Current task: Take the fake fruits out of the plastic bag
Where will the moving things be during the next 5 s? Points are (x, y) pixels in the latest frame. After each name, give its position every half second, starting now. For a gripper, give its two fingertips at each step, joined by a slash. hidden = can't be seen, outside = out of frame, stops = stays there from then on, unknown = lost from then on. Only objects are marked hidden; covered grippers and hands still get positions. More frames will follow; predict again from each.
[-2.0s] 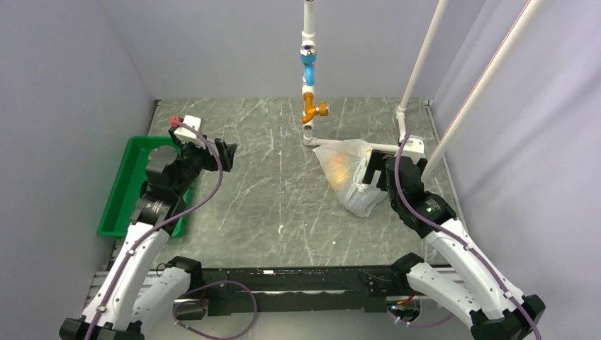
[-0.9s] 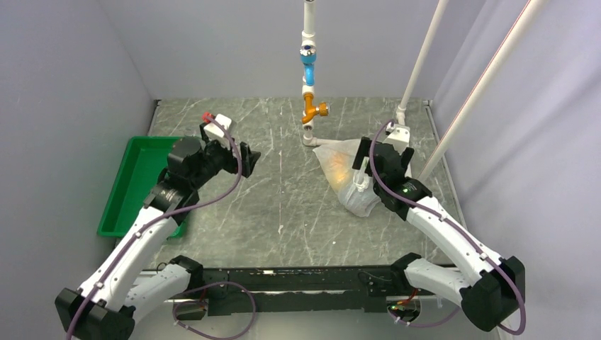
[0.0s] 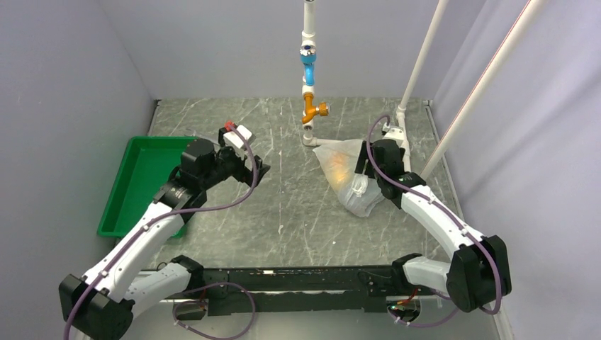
translucent plastic bag: (352, 175) (343, 177) (322, 185) (300, 206) (299, 206) (299, 206) (297, 204) (295, 202) (294, 202) (294, 199) (296, 196)
yellow fake pear: (339, 173) (330, 177) (310, 191) (286, 215) (286, 216) (286, 216) (285, 215) (283, 213) (283, 212) (283, 210) (280, 206)
robot's left gripper: (248, 148)/(269, 166) (251, 151)/(271, 169) (269, 162)/(287, 178) (286, 176)/(298, 190) (287, 180)/(299, 196) (285, 179)/(295, 190) (291, 185)/(291, 185) (291, 181)/(291, 181) (289, 180)/(289, 180) (281, 173)/(281, 173) (273, 167)/(273, 167)
robot's right gripper: (362, 162)/(383, 166) (355, 164)/(362, 164) (330, 180)/(331, 180) (304, 202)/(304, 201) (303, 197)/(305, 196) (302, 197)/(304, 196) (300, 196)/(309, 189) (299, 185)/(308, 179) (303, 182)/(304, 181) (310, 177)/(311, 177) (323, 176)/(323, 176)

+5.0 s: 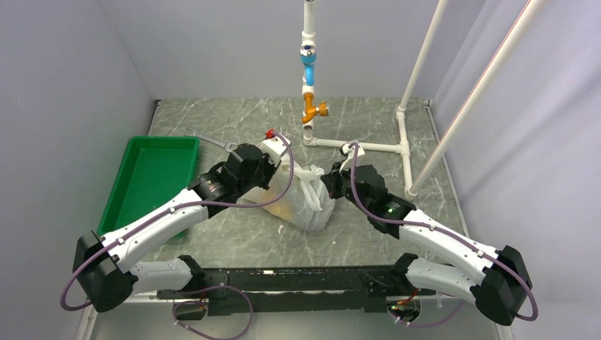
robot's left gripper: (273, 167)/(273, 167) (273, 167)/(273, 167) (273, 167)/(273, 167) (272, 166)/(272, 166) (270, 165)/(270, 165) (257, 153)/(280, 170) (266, 156)/(285, 171) (266, 160)/(266, 160) (258, 157)/(258, 157) (262, 159)/(262, 159) (263, 158)/(263, 158)
robot's right gripper: (322, 176)/(323, 176) (299, 173)/(314, 162) (289, 177)/(296, 170) (306, 167)/(306, 167) (317, 169)/(317, 169) (297, 182)/(298, 182) (294, 186)/(294, 186) (310, 174)/(311, 174) (318, 179)/(326, 174) (294, 169)/(314, 155) (307, 164)/(320, 159)

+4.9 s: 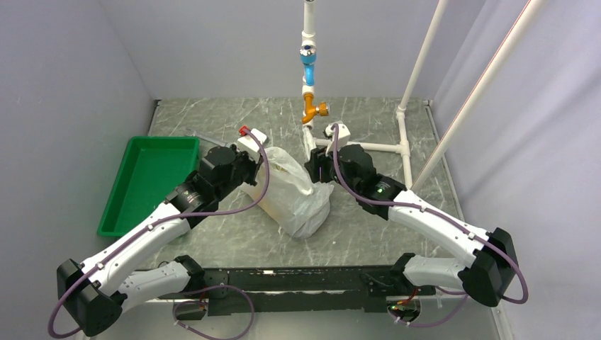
translucent plastic bag: (290, 193) (290, 193) (289, 191) (292, 192) (291, 193) (292, 189) (298, 175) (303, 187) (305, 194) stops
yellow fake pear: (271, 201) (271, 201) (271, 201) (271, 201) (271, 201) (271, 201) hidden (292, 186) (292, 186) (292, 186) (288, 183)
robot's left gripper: (263, 158)/(263, 158) (264, 159)/(264, 159) (252, 150)/(273, 165) (261, 151)/(282, 172) (277, 170)/(277, 170) (245, 148)/(245, 148) (238, 143)/(238, 143) (236, 158)/(238, 158) (226, 177)/(246, 183) (263, 187)/(282, 196) (272, 166)/(272, 166)
robot's right gripper: (306, 163)/(320, 158) (305, 163)/(319, 158) (303, 164)/(304, 164) (287, 161)/(287, 161) (292, 157)/(293, 157) (310, 150)/(310, 150) (315, 127)/(315, 127) (309, 185)/(309, 184) (302, 193)/(302, 193) (303, 190)/(303, 189) (303, 196)/(304, 195)

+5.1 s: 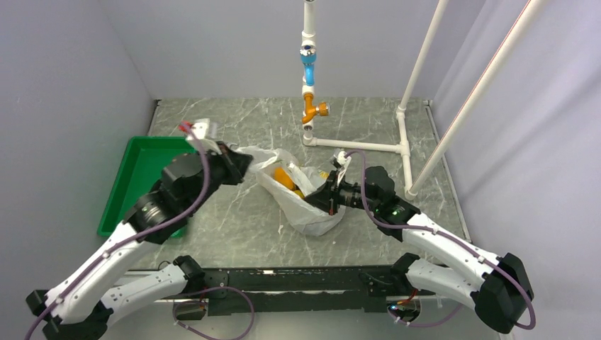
translucent plastic bag: (300, 192) (283, 204) (281, 205) (284, 205) (283, 206) (281, 202) (277, 202) (281, 205) (281, 204) (290, 184) (301, 161)
yellow fake pear: (286, 181) (289, 206) (289, 208) (289, 208) (292, 209) hidden hidden (285, 200) (285, 199) (295, 184) (307, 165)
robot's left gripper: (252, 156)/(252, 156) (216, 205)/(216, 205) (192, 202)/(215, 200) (243, 152)/(266, 169) (259, 185)/(276, 205) (252, 188)/(256, 191) (255, 172)/(255, 172) (262, 176)/(262, 176) (262, 178)/(262, 178) (264, 179)/(264, 179) (279, 124)/(279, 124)
robot's right gripper: (303, 199)/(304, 199) (303, 217)/(303, 217) (302, 223)/(302, 223) (300, 218)/(301, 216) (304, 215)/(305, 214) (303, 226)/(304, 225) (299, 253)/(305, 243) (289, 197)/(308, 178) (299, 194)/(321, 184) (330, 206)/(331, 206) (343, 151)/(343, 151)

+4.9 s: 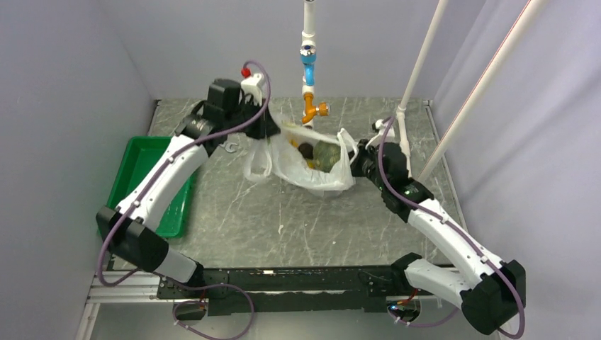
translucent plastic bag: (303, 157) (284, 189) (283, 192) (289, 193) (292, 198) (295, 202) (296, 204) (297, 203) (296, 202) (295, 200) (290, 199)
yellow fake pear: (308, 162) (299, 192) (295, 193) (294, 195) (294, 201) (294, 203) (293, 206) hidden hidden (292, 211) (283, 201)
robot's left gripper: (279, 130)/(279, 130) (244, 179)/(258, 181) (259, 175)/(271, 182) (294, 196)/(294, 197) (281, 229)/(281, 229) (284, 203)/(300, 209) (285, 193)/(305, 201) (284, 199)/(301, 207) (283, 197)/(298, 203) (281, 215)/(293, 223) (282, 204)/(292, 215)
robot's right gripper: (344, 156)/(344, 156) (317, 212)/(317, 212) (315, 208)/(315, 208) (315, 206)/(315, 206) (322, 212)/(322, 212) (324, 218)/(325, 218) (325, 218)/(325, 218) (325, 219)/(326, 219) (326, 219)/(326, 219) (326, 214)/(326, 214) (326, 213)/(326, 213)

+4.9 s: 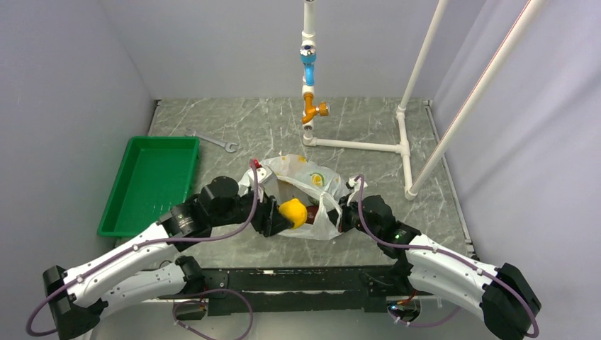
yellow fake pear: (293, 213) (257, 171) hidden hidden (161, 170) (169, 164) (177, 153) (181, 154) (183, 155) stops
robot's left gripper: (284, 212)/(293, 223) (240, 169)/(255, 176) (195, 155)/(213, 153) (147, 169)/(163, 159) (152, 179)/(166, 169) (168, 175)/(178, 165) (174, 157)/(184, 148) (176, 163)/(188, 154) (173, 160)/(192, 148) (176, 143)/(198, 135) (220, 139)/(245, 146)

